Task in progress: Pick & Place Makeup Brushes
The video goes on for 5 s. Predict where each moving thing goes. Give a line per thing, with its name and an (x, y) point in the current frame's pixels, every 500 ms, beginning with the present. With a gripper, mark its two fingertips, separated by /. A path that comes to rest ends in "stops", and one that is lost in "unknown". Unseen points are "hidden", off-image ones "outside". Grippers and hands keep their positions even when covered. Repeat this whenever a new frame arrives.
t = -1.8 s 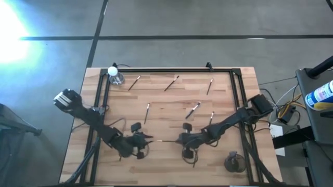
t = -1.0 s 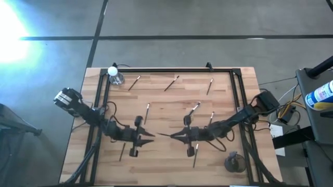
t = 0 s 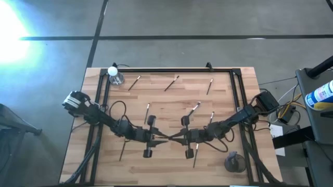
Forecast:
thin black makeup brush: (166, 138) (165, 133) (166, 130) (167, 130) (174, 127) (190, 126) (214, 133) hidden hidden hidden hidden
robot's left gripper: (168, 137)/(167, 141) (169, 133)/(169, 133) (169, 129)/(169, 130) (169, 129)/(169, 130) (169, 128)/(169, 129) (169, 124)/(169, 129) stops
robot's right gripper: (169, 138)/(169, 138) (168, 133)/(169, 131) (171, 131)/(171, 126) (165, 131)/(166, 127) (165, 128)/(165, 128) (191, 123)/(191, 122) (216, 135)/(216, 135) (226, 154)/(227, 154) (229, 153)/(230, 153) (230, 155)/(230, 155) (230, 156)/(232, 154)

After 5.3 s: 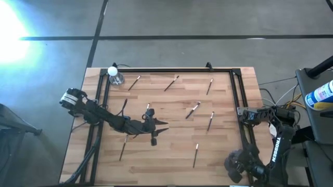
thick black makeup brush: (193, 110) (193, 110) (193, 110) (193, 110) (194, 111) (195, 111) (195, 112) (196, 117) hidden hidden hidden
robot's left gripper: (168, 123)/(168, 128) (166, 126)/(166, 126) (164, 123)/(164, 123) stops
robot's right gripper: (229, 157)/(232, 154) (214, 143)/(214, 143) (201, 122)/(201, 122) (196, 105)/(197, 104) (195, 105)/(199, 104) (190, 103)/(193, 102) (187, 104)/(188, 103) (187, 108)/(187, 108) (205, 127)/(205, 127) (221, 140)/(221, 140) (223, 152)/(223, 152)

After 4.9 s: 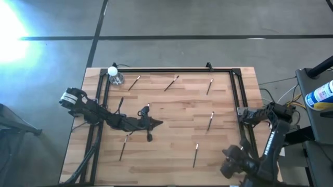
robot's right gripper: (223, 151)/(223, 151) (222, 158)/(222, 157) (224, 157)/(224, 156) (225, 155)/(225, 154) (222, 151)/(222, 151) (224, 150)/(224, 150) (224, 150)/(224, 150) (222, 153)/(225, 150) (211, 144)/(211, 144) (193, 128)/(193, 128) (201, 107)/(202, 107)

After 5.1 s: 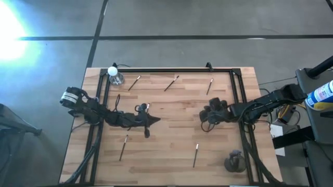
thin black makeup brush: (210, 121) (210, 121) (207, 122) (192, 124) (179, 125) (175, 127) (172, 128) (170, 129) (170, 130) (180, 129) (197, 127)
robot's left gripper: (160, 119)/(160, 119) (160, 119)/(160, 119) (160, 119)/(160, 119) (162, 122)/(162, 122) (168, 124)/(168, 127) (172, 131)/(171, 134) (173, 133)/(172, 135) (171, 130)/(171, 131) (172, 130)/(172, 131) (172, 129)/(172, 130) (171, 125)/(172, 130)
robot's right gripper: (204, 108)/(205, 107) (212, 112)/(215, 112) (209, 111)/(210, 111) (192, 110)/(192, 110) (172, 117)/(172, 117) (165, 121)/(165, 121) (164, 122)/(164, 122) (170, 129)/(170, 125) (165, 127)/(166, 122) (165, 124)/(165, 124) (193, 120)/(194, 120)

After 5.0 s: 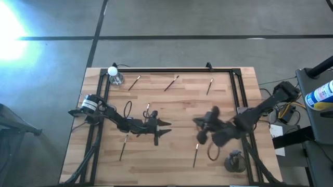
thin black makeup brush: (197, 127) hidden hidden hidden hidden hidden hidden hidden (237, 156) stops
robot's left gripper: (171, 125)/(172, 130) (171, 125)/(172, 130) (171, 124)/(172, 129) (171, 124)/(172, 129) (171, 123)/(172, 128) (171, 123)/(172, 128) (171, 124)/(171, 128) (171, 126)/(171, 126) (170, 127)/(171, 127) (160, 123)/(160, 123) (143, 114)/(143, 115)
robot's right gripper: (193, 120)/(194, 120) (216, 136)/(216, 136) (224, 149)/(224, 149) (230, 152)/(230, 152) (230, 155)/(231, 154) (230, 156)/(232, 153) (214, 145)/(215, 145) (201, 132)/(201, 132) (190, 124)/(190, 124) (180, 101)/(180, 101) (178, 93)/(178, 93)

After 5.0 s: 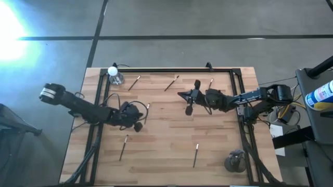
thin black makeup brush: (134, 83) (134, 83) (134, 83) (134, 83) (134, 83) (135, 83) (138, 83) (144, 86) (156, 92) (161, 101) (162, 102)
robot's left gripper: (143, 114)/(143, 115) (143, 109)/(146, 111) (141, 90)/(144, 93) (137, 78)/(140, 80) (139, 76)/(142, 78) (140, 77)/(141, 77) (146, 73)/(146, 73) (151, 73)/(151, 73) (158, 87)/(158, 87) (161, 97)/(161, 97) (162, 99)/(162, 99)
robot's right gripper: (178, 93)/(178, 93) (178, 93)/(178, 93) (178, 93)/(178, 93) (178, 93)/(178, 93) (178, 93)/(178, 93) (178, 93)/(178, 93) (178, 93)/(178, 93) (178, 94)/(178, 93) (173, 97)/(173, 96) (164, 101)/(165, 96) (162, 104)/(162, 98)

